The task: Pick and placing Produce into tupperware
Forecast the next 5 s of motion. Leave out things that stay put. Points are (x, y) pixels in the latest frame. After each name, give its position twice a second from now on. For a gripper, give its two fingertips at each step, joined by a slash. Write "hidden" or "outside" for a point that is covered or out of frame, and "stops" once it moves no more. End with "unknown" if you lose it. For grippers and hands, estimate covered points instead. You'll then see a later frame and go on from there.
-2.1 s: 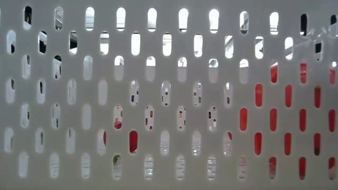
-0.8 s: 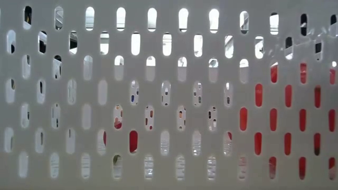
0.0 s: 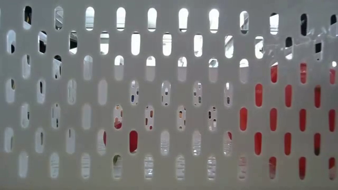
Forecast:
black robot gripper: (290, 62)/(317, 62) (283, 66)/(311, 65) (275, 70)/(305, 69) (267, 74)/(299, 73) (260, 78)/(292, 78) (255, 83)/(287, 83) (250, 88)/(282, 88) (249, 91)/(278, 91) (249, 92)/(275, 92) (250, 92)/(275, 92) (252, 89)/(278, 89)

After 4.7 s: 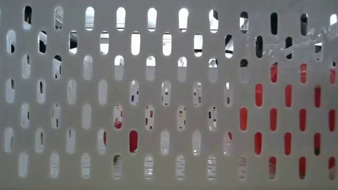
black robot gripper: (250, 92)/(275, 92) (253, 86)/(280, 86) (258, 71)/(285, 71) (252, 46)/(285, 45) (247, 21)/(285, 18) outside outside outside outside outside outside

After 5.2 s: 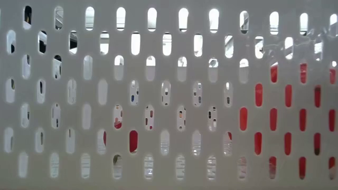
green bell pepper: hidden hidden (186, 24) (181, 52) (179, 67) (177, 83) (178, 97) (176, 118) (168, 122) stops
dark red fruit: (123, 138) (123, 138) (123, 138) (123, 138) (123, 138) (123, 138) (123, 138) (120, 135) (112, 138) stops
black robot gripper: outside outside (160, 22)/(211, 18) (155, 55)/(207, 47) (163, 65)/(199, 62) (172, 75)/(190, 77) (172, 83)/(191, 84) (171, 90)/(193, 90) (166, 69)/(186, 66) outside outside

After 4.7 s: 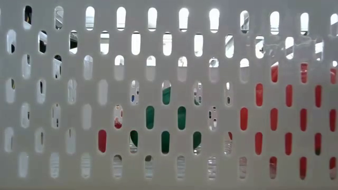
black robot gripper: outside outside outside outside (224, 58)/(243, 53) (214, 73)/(236, 70) (206, 83)/(231, 81) (199, 89)/(227, 88) (197, 97)/(225, 97) (197, 105)/(224, 105) (197, 110)/(224, 110)

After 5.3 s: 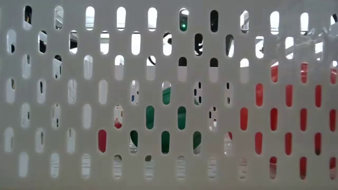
black robot gripper: (197, 113)/(224, 113) (198, 115)/(222, 115) (199, 114)/(217, 114) (198, 110)/(215, 110) (192, 95)/(210, 95) (187, 71)/(205, 71) (182, 47)/(200, 46) outside outside outside outside

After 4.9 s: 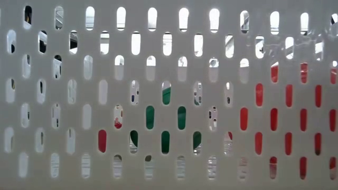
pink peach: hidden hidden (176, 16) (166, 43) (158, 63) (153, 69) (140, 81) (115, 108) (104, 120) stops
black robot gripper: outside outside (159, 13)/(194, 14) (148, 39)/(185, 44) (140, 57)/(176, 65) (134, 61)/(171, 69) (127, 55)/(171, 63) (119, 40)/(175, 46) (124, 21)/(178, 35) (132, 8)/(180, 30) outside

